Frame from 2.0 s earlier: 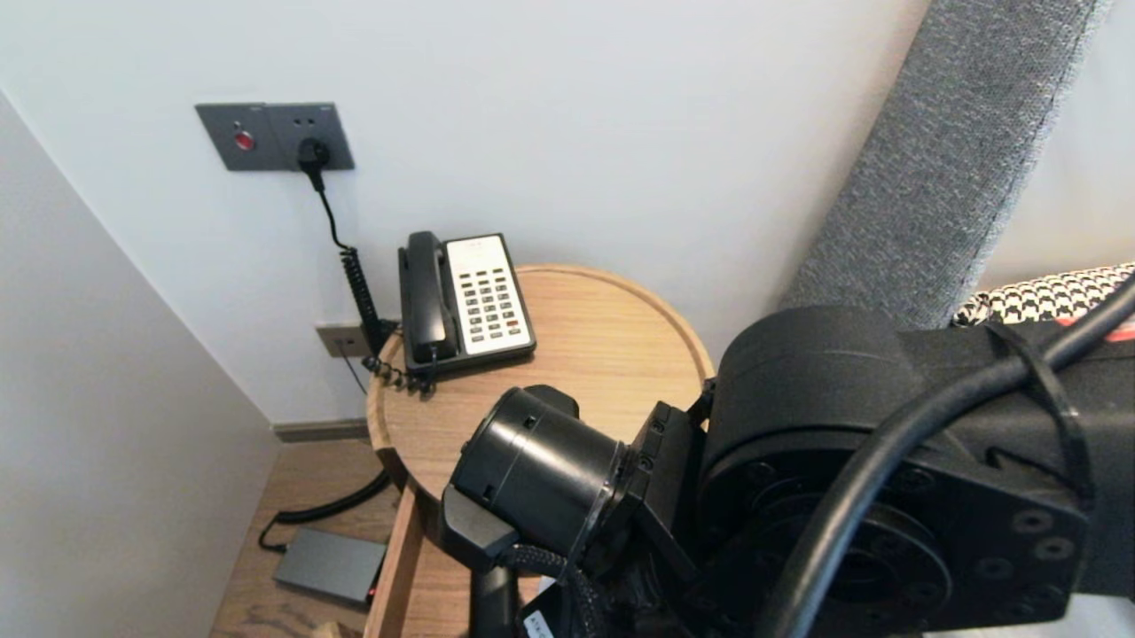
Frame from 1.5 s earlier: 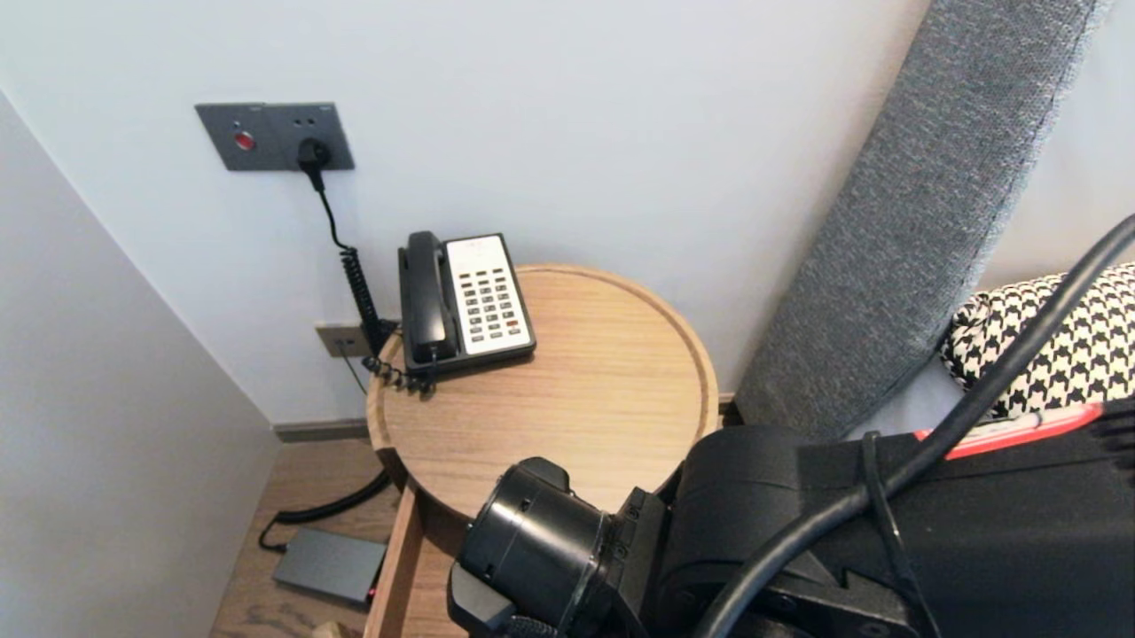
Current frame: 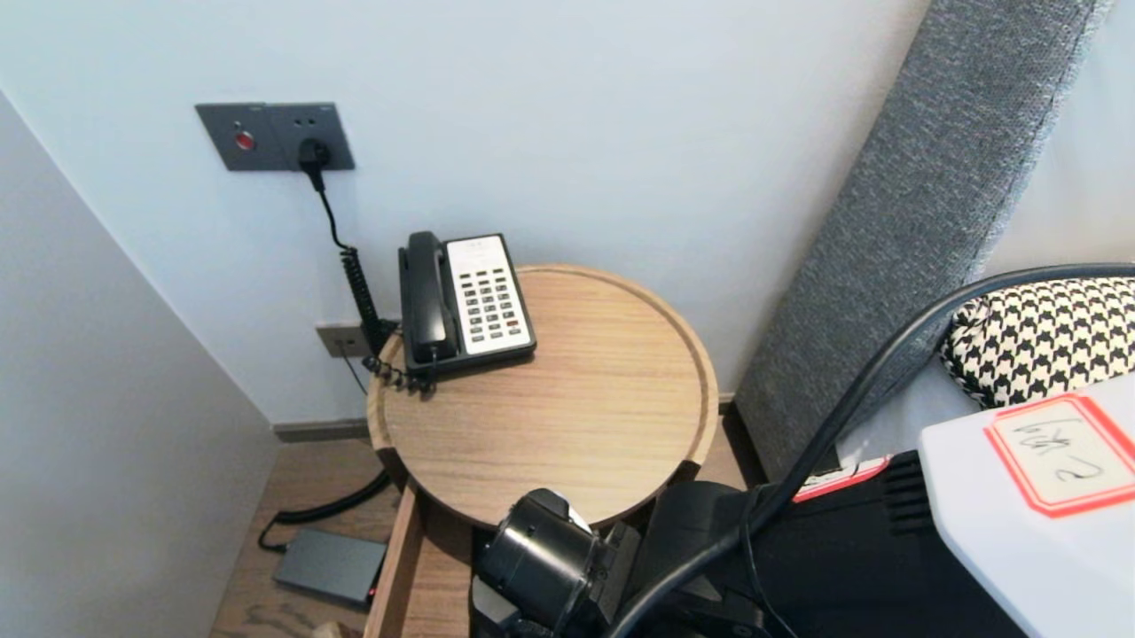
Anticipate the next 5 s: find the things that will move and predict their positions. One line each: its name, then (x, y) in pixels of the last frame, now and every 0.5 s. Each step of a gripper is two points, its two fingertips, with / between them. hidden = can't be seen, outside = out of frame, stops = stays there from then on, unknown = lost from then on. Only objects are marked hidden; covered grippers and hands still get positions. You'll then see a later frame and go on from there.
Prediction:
robot's right gripper: outside/(624, 596) (550, 630)/(621, 580) (542, 618)/(612, 572) (544, 619)/(613, 574) (544, 620)/(613, 575) (544, 624)/(619, 574) (543, 627)/(626, 570) (549, 622)/(640, 561) (558, 601)/(657, 540) (567, 575)/(671, 518) (650, 530)/(675, 518)

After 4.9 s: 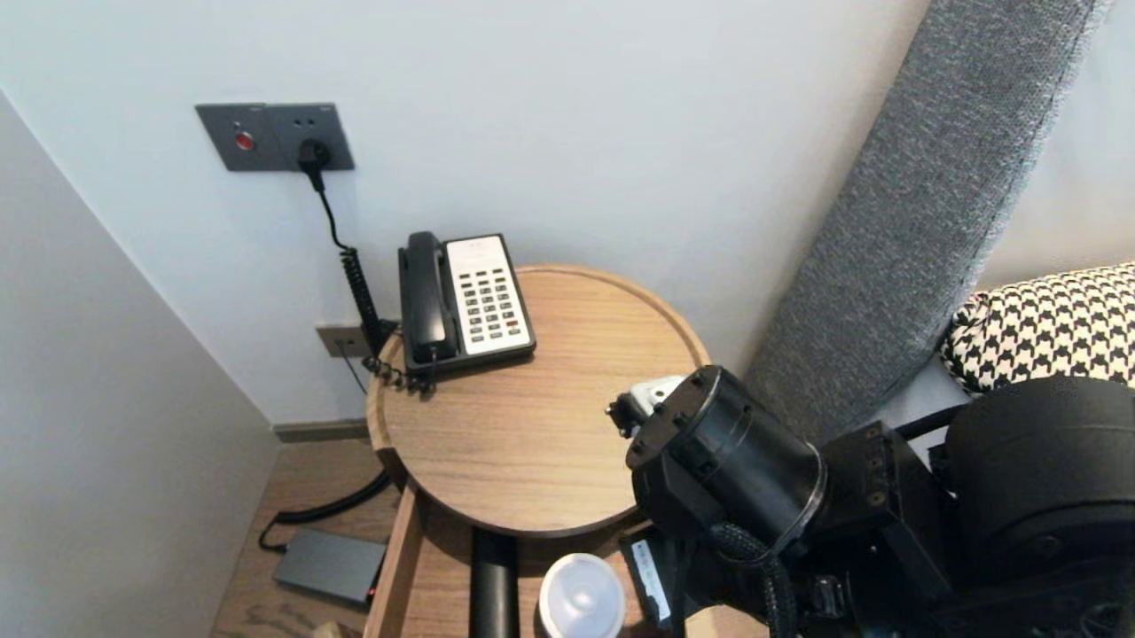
white round container: (582, 599) (582, 599) (582, 599) (582, 599) (582, 599) (582, 599) (581, 594) (581, 585) (580, 572) (582, 535) hidden
curved wooden drawer: (527, 599) (527, 599) (527, 599) (527, 599) (527, 599) (527, 599) (527, 595) (527, 589) (527, 580) (529, 553) (532, 525)
black remote control: (495, 599) (495, 599) (495, 599) (495, 599) (495, 599) (495, 599) (495, 595) (496, 589) (497, 579) (503, 543) (509, 502)
robot's right gripper: (627, 541)/(679, 514) (706, 536)/(709, 534) (759, 635)/(763, 632) outside outside outside outside outside outside (665, 618)/(668, 616) (651, 574)/(654, 573)

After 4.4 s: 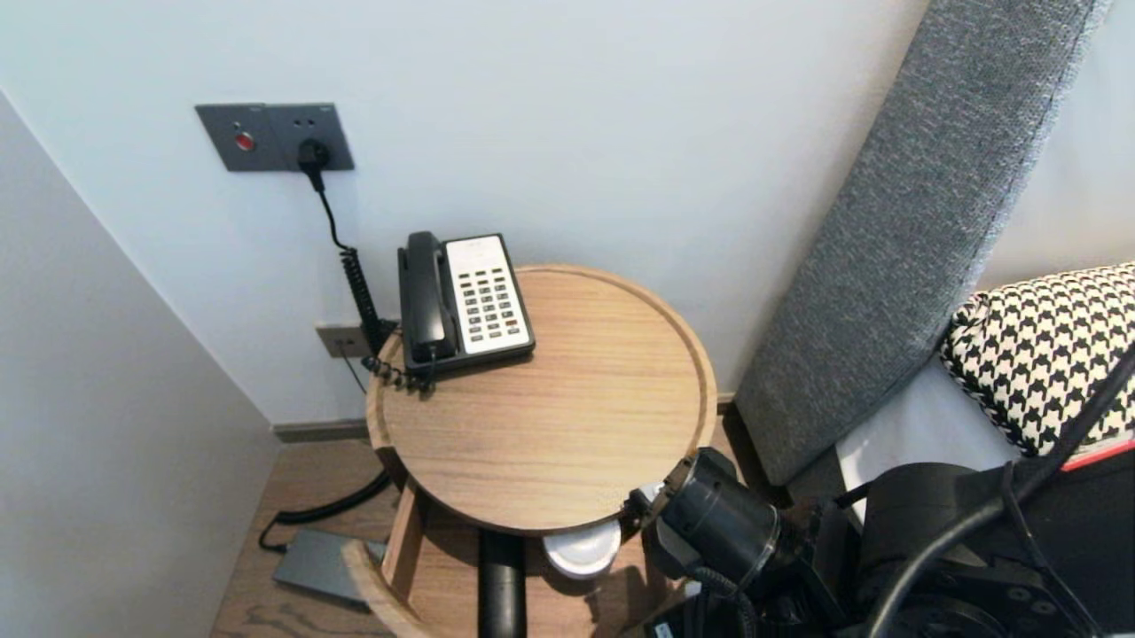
curved wooden drawer: (528, 558) (532, 530) (534, 510) (536, 496) stops
black remote control: (502, 553) (509, 505) hidden hidden hidden hidden hidden hidden hidden hidden hidden
robot's right gripper: (668, 628)/(671, 626) (654, 584)/(657, 582) (641, 551)/(644, 550) (636, 532)/(639, 531) (644, 542)/(647, 541) (684, 569)/(687, 568) (783, 579)/(786, 578) (894, 545)/(897, 544) (999, 543)/(1003, 543) (1112, 606)/(1117, 607) outside

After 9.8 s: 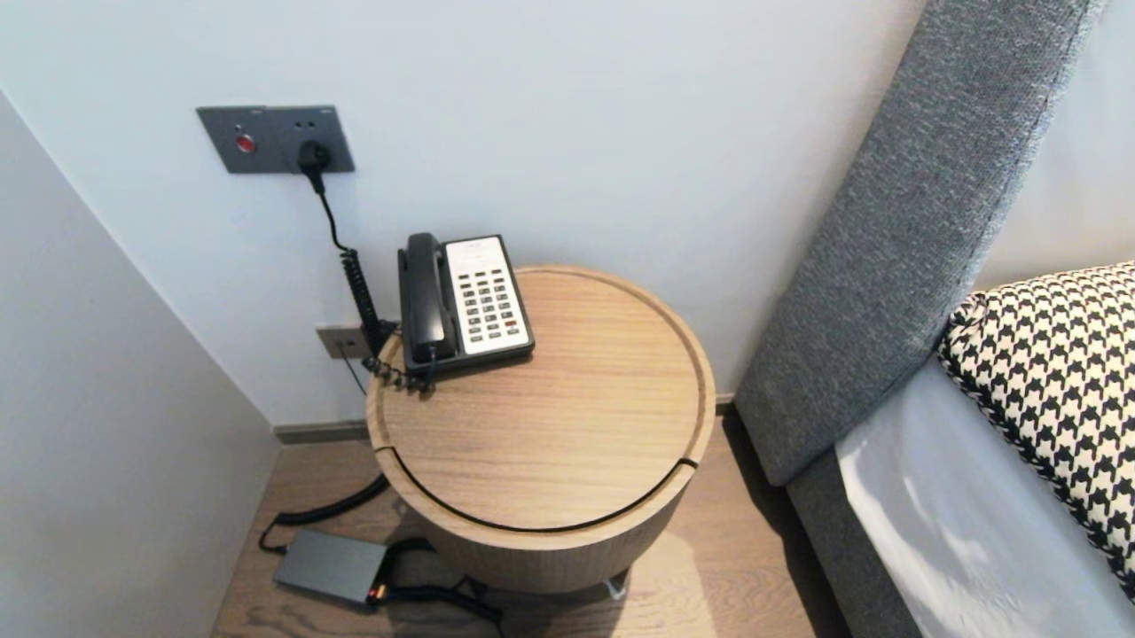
robot's left gripper: outside outside outside outside outside outside (70, 568)/(73, 568) (246, 523)/(247, 523) (383, 471)/(385, 471) (434, 483)/(436, 483) (462, 490)/(464, 490)

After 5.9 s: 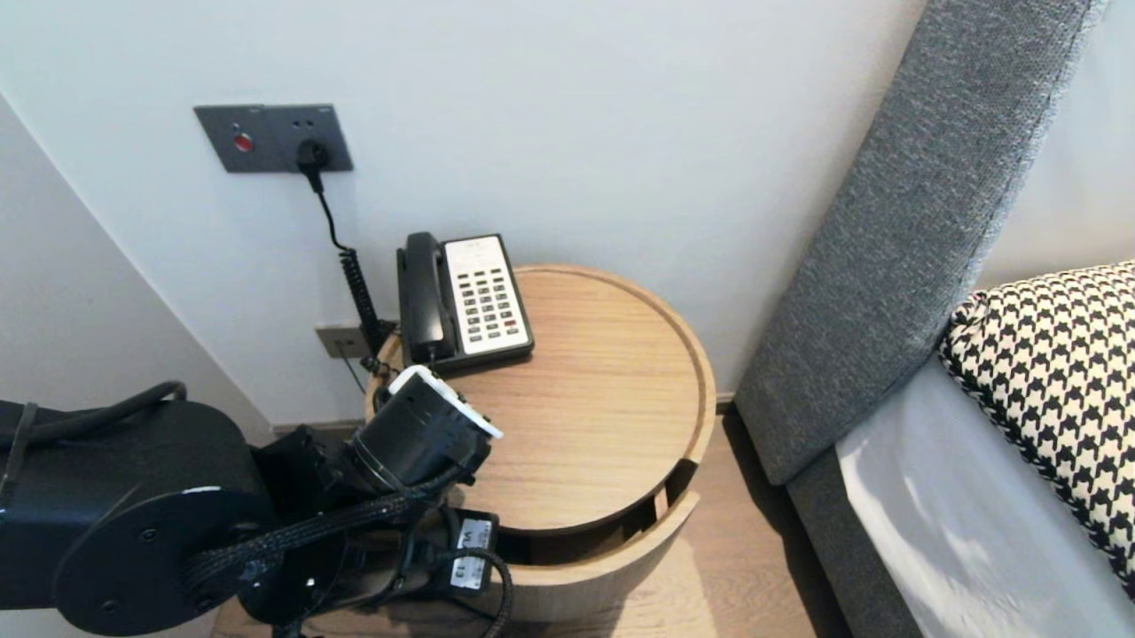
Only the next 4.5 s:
white round container: hidden hidden hidden (580, 571) (580, 580) (580, 588) (581, 596) stops
curved wooden drawer: (534, 517) (532, 539) (530, 560) (528, 580) (527, 586) (527, 591) stops
robot's left gripper: (466, 542)/(467, 542) (448, 588)/(450, 588) (437, 632)/(439, 633) outside outside outside outside outside outside (455, 622)/(457, 622)

